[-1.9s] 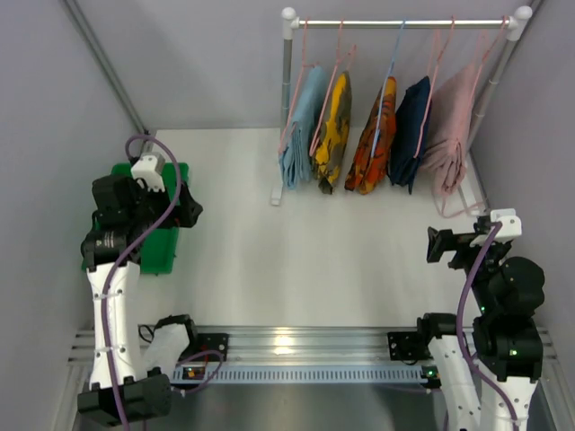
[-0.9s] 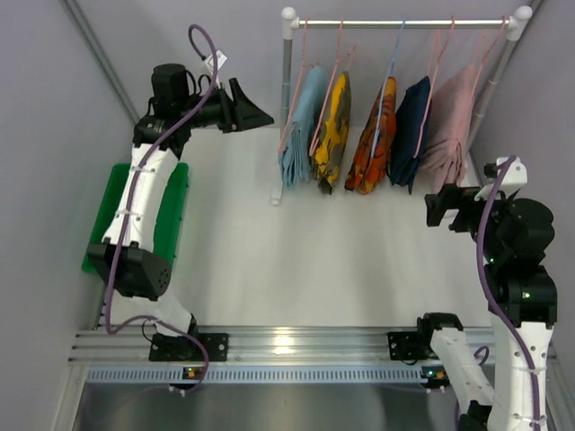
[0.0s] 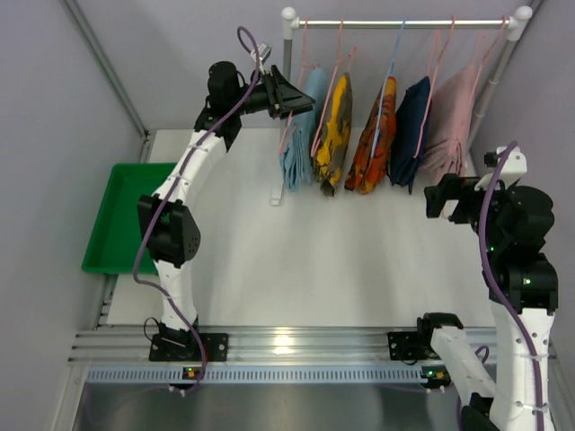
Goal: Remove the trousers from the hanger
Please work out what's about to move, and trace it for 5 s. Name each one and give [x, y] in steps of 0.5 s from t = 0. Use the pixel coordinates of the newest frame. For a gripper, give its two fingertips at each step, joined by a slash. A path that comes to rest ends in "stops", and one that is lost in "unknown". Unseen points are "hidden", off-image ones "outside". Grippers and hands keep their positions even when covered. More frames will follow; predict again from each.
light blue trousers: [302, 131] [302, 132] [300, 132] [300, 129] [300, 119] [299, 111] [302, 104] [285, 127] [270, 161] [250, 166] [263, 173]
pink wire hanger: [298, 92] [298, 93] [297, 92] [296, 89] [298, 79] [294, 76] [291, 75] [266, 103] [245, 137] [236, 146] [238, 148]
robot's left gripper: [314, 106]/[317, 101] [317, 104]/[318, 101] [313, 105]/[314, 99] [314, 102]/[314, 102] [315, 89]/[315, 89] [310, 92]/[310, 92] [310, 78]/[310, 78] [287, 119]/[287, 118] [259, 154]/[259, 154] [252, 161]/[252, 161] [253, 165]/[253, 165]
robot's right gripper: [428, 187]/[468, 187] [425, 191]/[464, 191] [426, 191]/[464, 191] [425, 191]/[463, 191] [424, 192]/[462, 191] [422, 193]/[460, 190] [421, 192]/[459, 188] [411, 168]/[443, 162] [300, 145]/[316, 135] [238, 145]/[252, 145] [215, 127]/[223, 129]

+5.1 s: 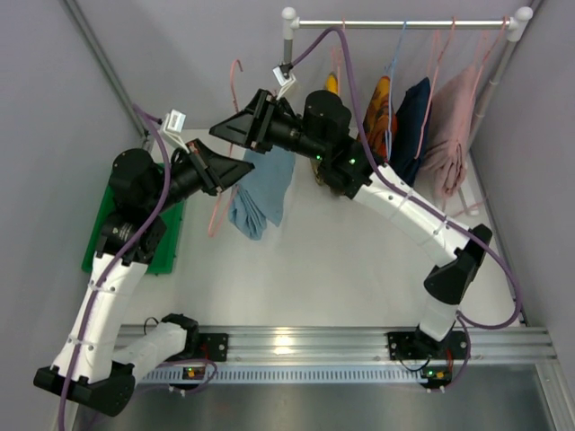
light blue trousers: [265, 174] [255, 176] [277, 172] [292, 162] [291, 154] [288, 155] [288, 156] [287, 157] [286, 156] [284, 155] [276, 164]
pink wire hanger: [239, 148] [241, 152] [261, 145] [273, 131] [272, 117] [269, 117] [268, 117] [268, 117] [268, 117] [265, 121] [276, 143]
robot's left gripper: [253, 164]/[253, 164] [234, 156]/[253, 158] [168, 184]/[204, 187] [212, 222]/[241, 238] [236, 208]/[260, 225] [242, 190]/[266, 204] [239, 165]/[263, 176] [241, 157]/[265, 167] [240, 154]/[261, 162] [248, 153]/[262, 159] [256, 160]/[256, 160]
robot's right gripper: [211, 131]/[218, 133] [218, 140]/[218, 140] [239, 133]/[239, 133] [252, 114]/[252, 114] [251, 99]/[251, 99] [247, 100]/[247, 100] [247, 100]/[247, 100] [246, 101]/[246, 101] [245, 102]/[245, 102] [243, 107]/[243, 107] [261, 129]/[261, 129]

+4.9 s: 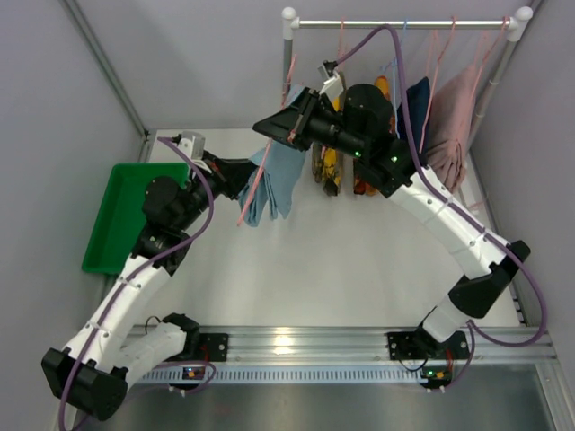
light blue trousers: [277, 162] [269, 176] [257, 164] [199, 137] [132, 187] [109, 233] [125, 240] [140, 228] [153, 199] stops
pink wire hanger: [274, 139] [291, 166] [290, 166] [291, 171] [290, 172] [290, 172] [288, 172] [287, 171] [296, 169] [320, 162] [329, 151]
robot's left gripper: [256, 160]/[256, 160] [254, 143]/[254, 143] [239, 116]/[239, 116] [161, 66]/[161, 66] [92, 133]/[92, 133] [76, 197]/[76, 197] [98, 197]/[98, 197] [98, 177]/[98, 177] [119, 151]/[126, 149] [111, 149]/[144, 138] [122, 146]/[159, 140]
robot's right gripper: [255, 126]/[255, 126] [275, 156]/[275, 156] [275, 162]/[275, 162] [277, 172]/[277, 172] [276, 173]/[276, 173] [276, 174]/[276, 174] [274, 174]/[274, 174] [273, 173]/[273, 173] [278, 172]/[278, 172] [300, 171]/[300, 171] [320, 165]/[320, 165]

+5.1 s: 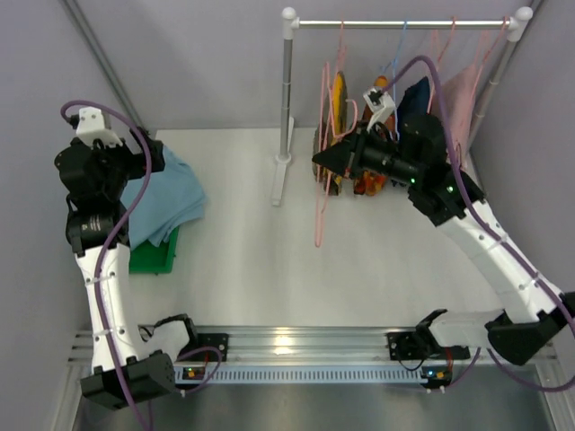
pink wire hanger: [330, 149] [315, 133] [312, 132] [310, 136] [303, 133] [291, 117] [305, 87] [301, 83] [301, 83] [297, 85] [302, 83]
robot's left gripper: [124, 148]/[160, 142] [209, 148]/[236, 160] [283, 160]/[305, 183] [291, 159]/[308, 170] [296, 161]/[296, 161] [288, 145]/[288, 145] [303, 105]/[303, 105] [304, 100]/[304, 100] [300, 102]/[304, 102] [273, 97]/[305, 98] [179, 124]/[212, 122]
robot's right gripper: [315, 156]/[315, 156] [298, 128]/[298, 128] [295, 129]/[295, 129] [295, 131]/[295, 131] [284, 127]/[302, 133] [311, 132]/[335, 132] [359, 122]/[384, 120] [364, 130]/[389, 129] [366, 128]/[391, 128] [363, 132]/[390, 133] [353, 120]/[373, 120]

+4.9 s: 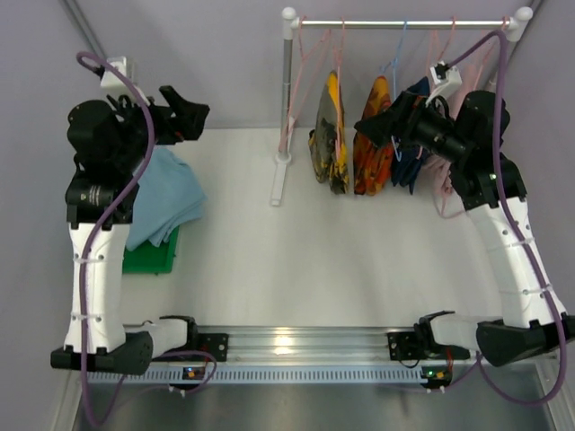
yellow camouflage trousers: [329, 136] [330, 136] [330, 136] [329, 137] [326, 140] [332, 135] [332, 130] [350, 146] [346, 152] [352, 155] [363, 160]
pink wire hanger: [339, 91] [337, 91] [336, 91] [334, 91] [331, 91] [339, 78] [346, 76] [357, 89] [363, 100] [370, 106] [372, 112]
robot's left gripper: [174, 108]/[208, 106] [187, 144]/[218, 140] [189, 144]/[219, 139] [191, 148]/[221, 142] [192, 149]/[222, 143] [194, 148]/[223, 144] [197, 140]/[225, 140] [253, 158]/[283, 181] [296, 177]/[328, 204] [319, 158]/[353, 183] [332, 153]/[367, 179]
robot's right gripper: [357, 124]/[380, 123] [336, 105]/[350, 109] [316, 109]/[326, 113] [313, 104]/[315, 106] [312, 103]/[312, 103] [320, 88]/[320, 88] [326, 83]/[326, 83] [337, 99]/[337, 99] [343, 119]/[343, 119] [348, 129]/[348, 129] [349, 133]/[349, 133]

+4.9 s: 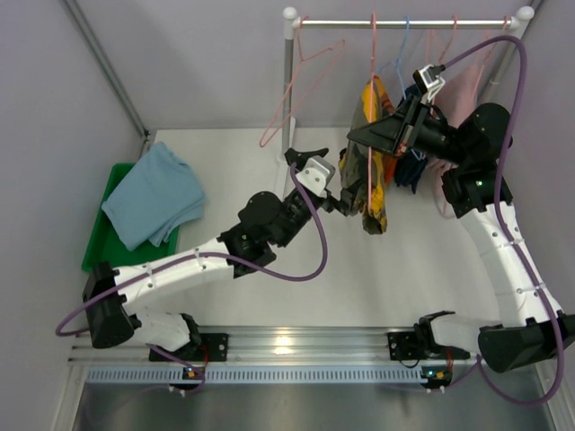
yellow camouflage trousers: [365, 160] [358, 160] [355, 156] [357, 147] [350, 157] [356, 159] [355, 145] [320, 124] [266, 98] [101, 113] [85, 260]
pink wire hanger: [372, 112] [372, 111] [372, 109] [373, 109] [385, 108] [396, 105] [399, 119] [397, 130] [393, 140] [393, 141] [387, 137]
robot's left gripper: [330, 151]/[365, 177] [333, 162]/[368, 186] [328, 152]/[363, 174] [349, 148]/[360, 156] [351, 153]/[353, 155] [348, 156]/[350, 158] [359, 108]/[361, 110] [360, 47]/[362, 49] outside [62, 73]/[66, 72] [42, 217]/[44, 216]
robot's right gripper: [349, 133]/[349, 133] [349, 131]/[349, 131] [349, 131]/[349, 131] [349, 130]/[349, 130] [364, 130]/[364, 130] [379, 123]/[379, 123] [378, 143]/[378, 143] [378, 165]/[378, 165] [378, 171]/[378, 171] [378, 171]/[378, 171] [373, 166]/[373, 166]

